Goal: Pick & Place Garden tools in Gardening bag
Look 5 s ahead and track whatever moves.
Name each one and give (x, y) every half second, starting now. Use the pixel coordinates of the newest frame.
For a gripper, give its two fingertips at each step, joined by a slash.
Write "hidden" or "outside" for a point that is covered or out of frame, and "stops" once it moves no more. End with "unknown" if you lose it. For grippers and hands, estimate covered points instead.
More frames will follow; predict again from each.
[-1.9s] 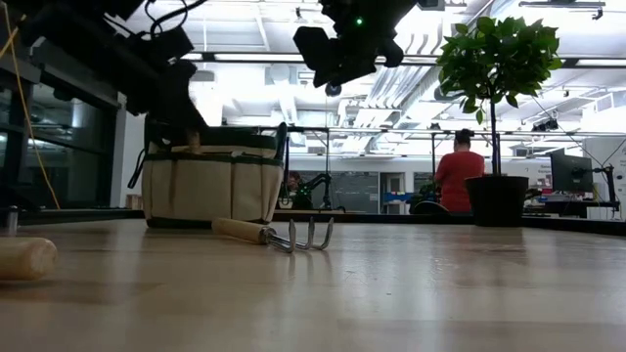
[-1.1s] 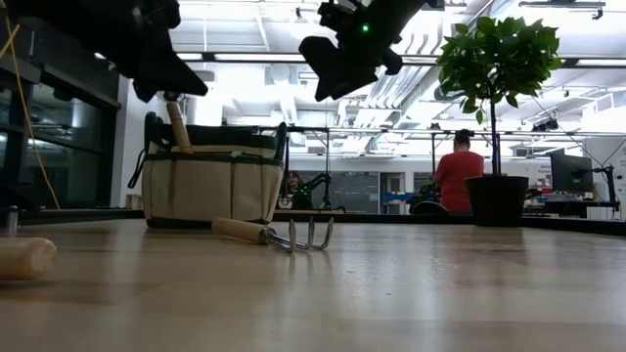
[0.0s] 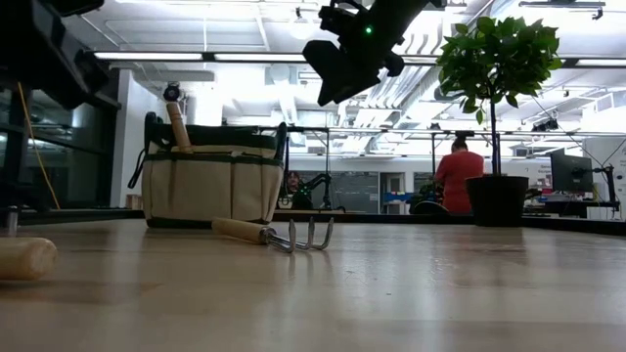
wooden-handled garden trowel: (22, 258) (22, 258) (22, 258) (22, 258) (22, 258) (22, 258) (22, 258) (12, 261) (82, 194) (174, 87) (197, 49)
robot's left gripper: (84, 88)/(84, 88) (51, 95)/(51, 95) (14, 112)/(12, 111) outside outside outside outside outside (74, 198)/(65, 201) (172, 93)/(174, 93) (198, 49)/(203, 46)

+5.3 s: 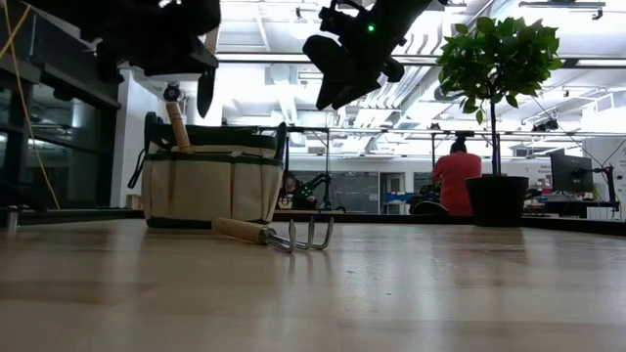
wooden-handled garden trowel: (209, 62) (212, 76) (216, 91) (216, 95) (216, 107) (216, 114) (211, 139) (210, 148) (212, 147) (210, 145) (207, 146)
robot's left gripper: (208, 65)/(213, 62) (213, 80)/(218, 78) (217, 98)/(222, 96) (217, 101)/(222, 100) (218, 110)/(223, 109) (220, 114)/(226, 114) (221, 126)/(226, 126) (214, 133)/(229, 134) (210, 127)/(228, 128) (204, 108)/(221, 108) (202, 101)/(220, 101)

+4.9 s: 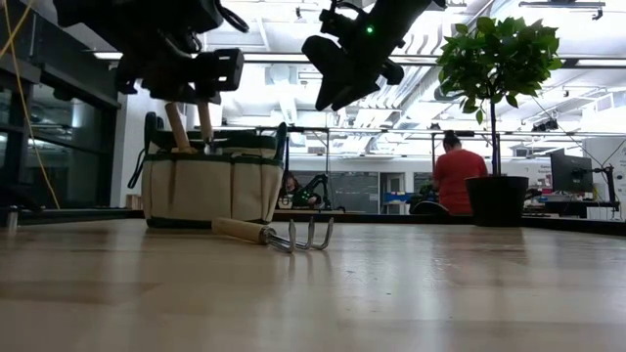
robot's left gripper: (203, 101)/(220, 100) (200, 102)/(217, 102) (192, 88)/(209, 87) (186, 90)/(202, 91) (178, 75)/(193, 76) (167, 60)/(181, 59) (169, 61)/(184, 57) (172, 62)/(187, 57) (178, 65)/(193, 57) stops
robot's right gripper: (319, 109)/(333, 109) (319, 110)/(332, 111) (319, 111)/(333, 111) (308, 110)/(320, 114) (268, 84)/(280, 96) (264, 93)/(276, 107) (284, 115)/(298, 130) (264, 157)/(285, 172) (234, 168)/(260, 181) (222, 181)/(249, 190) (204, 194)/(232, 200)

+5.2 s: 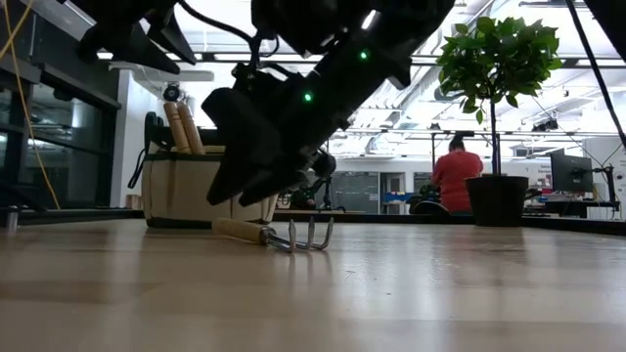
three-pronged hand rake: (271, 234) (274, 234) (278, 234) (281, 206) (284, 136) (287, 66) (259, 50) (244, 50) (244, 39) (246, 36) (249, 44)
robot's left gripper: (181, 70)/(196, 60) (180, 71)/(195, 62) (180, 71)/(195, 62) (180, 73)/(195, 64) (178, 69)/(193, 61) (161, 60)/(175, 50) (161, 60)/(174, 51) (162, 59)/(176, 48) (181, 30)/(193, 21) outside outside
robot's right gripper: (210, 203)/(239, 204) (215, 238)/(244, 233) (228, 247)/(248, 242) (241, 254)/(252, 250) (255, 193)/(258, 193) (254, 65)/(256, 67) (229, 12)/(230, 15) (218, 41)/(219, 45) outside outside/(213, 1) outside/(211, 6)

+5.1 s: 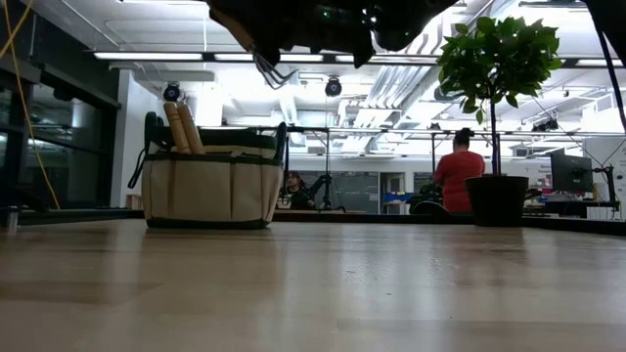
three-pronged hand rake: (249, 45) (245, 45) (238, 46) (231, 47) (226, 57) (223, 73) (221, 90) (228, 88) (216, 83) (214, 108) (212, 132)
robot's left gripper: outside outside outside outside (212, 36)/(217, 36) (214, 47)/(216, 45) (209, 53)/(210, 51) (213, 51)/(213, 49) (188, 45)/(188, 43) (188, 81)/(188, 79) (190, 104)/(192, 101)
robot's right gripper: outside/(211, 6) outside/(211, 3) outside/(214, 26) (275, 26)/(269, 50) (343, 80)/(336, 98) (351, 85)/(343, 103) (351, 84)/(342, 102) (343, 80)/(335, 97) (340, 78)/(333, 96) (318, 61)/(315, 80) (315, 57)/(311, 76)

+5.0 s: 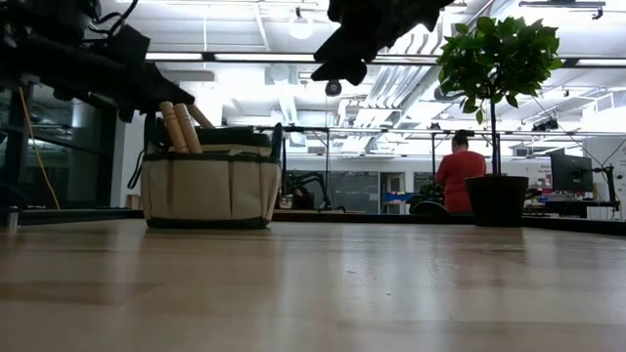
three-pronged hand rake: (212, 132) (225, 117) (227, 130) hidden hidden hidden hidden hidden hidden hidden hidden
robot's left gripper: (190, 104)/(192, 101) (197, 87)/(198, 83) (203, 100)/(204, 97) (200, 113)/(205, 106) (196, 99)/(205, 89) (179, 90)/(184, 76) (178, 111)/(183, 96) (178, 108)/(181, 94) (173, 106)/(176, 92) (168, 105)/(170, 91) (162, 45)/(158, 30)
robot's right gripper: (315, 57)/(311, 76) (314, 56)/(311, 75) (315, 60)/(312, 78) (317, 65)/(315, 82) (319, 71)/(318, 87) (340, 104)/(342, 120) (394, 57)/(389, 82) (437, 54)/(429, 80) (466, 71)/(459, 94) (477, 81)/(473, 103) (479, 78)/(474, 101)

